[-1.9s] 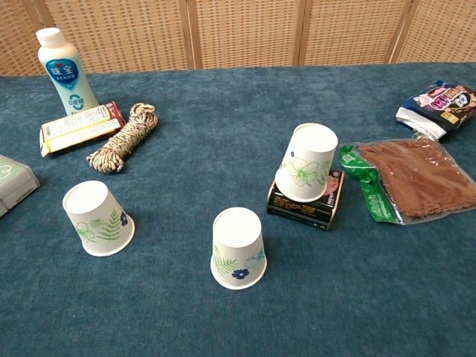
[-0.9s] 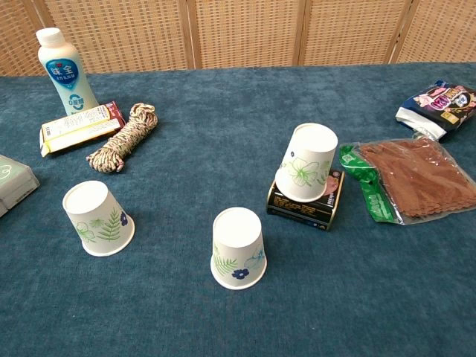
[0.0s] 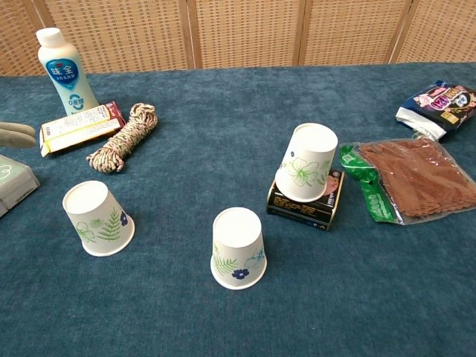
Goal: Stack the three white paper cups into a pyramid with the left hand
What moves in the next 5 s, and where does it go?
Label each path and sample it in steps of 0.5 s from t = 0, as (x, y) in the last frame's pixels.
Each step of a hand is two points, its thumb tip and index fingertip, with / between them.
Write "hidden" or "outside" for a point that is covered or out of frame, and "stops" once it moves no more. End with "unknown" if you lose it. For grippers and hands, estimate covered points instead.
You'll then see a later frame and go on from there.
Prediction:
white floral paper cup: (99, 219) (99, 219) (99, 219) (99, 220) (113, 219) (150, 236) (172, 243) (183, 247) stops
left robot hand: (0, 231)/(33, 142) (41, 236)/(91, 161) (74, 234)/(119, 173) (94, 227)/(127, 187) (110, 223)/(139, 192) (148, 241)/(178, 209) (172, 249)/(201, 216) (184, 254)/(213, 221) (175, 259)/(217, 209) (143, 226)/(197, 162) (170, 176)/(229, 104)

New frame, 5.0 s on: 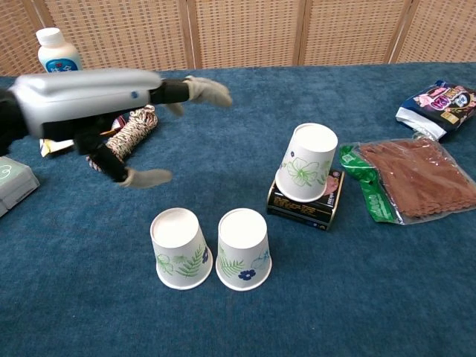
white floral paper cup: (306, 163) (306, 163) (306, 163) (303, 164) (295, 153) (255, 146) (222, 176) (210, 195) (209, 199) stops
left robot hand: (170, 176)/(229, 104) (256, 170)/(312, 109) (310, 172)/(362, 115) (323, 167)/(357, 135) (322, 154)/(343, 133) (280, 141)/(304, 121) (241, 175)/(271, 151) (224, 197)/(257, 171) (217, 207)/(264, 167) (212, 203)/(275, 139) (192, 167)/(267, 74)

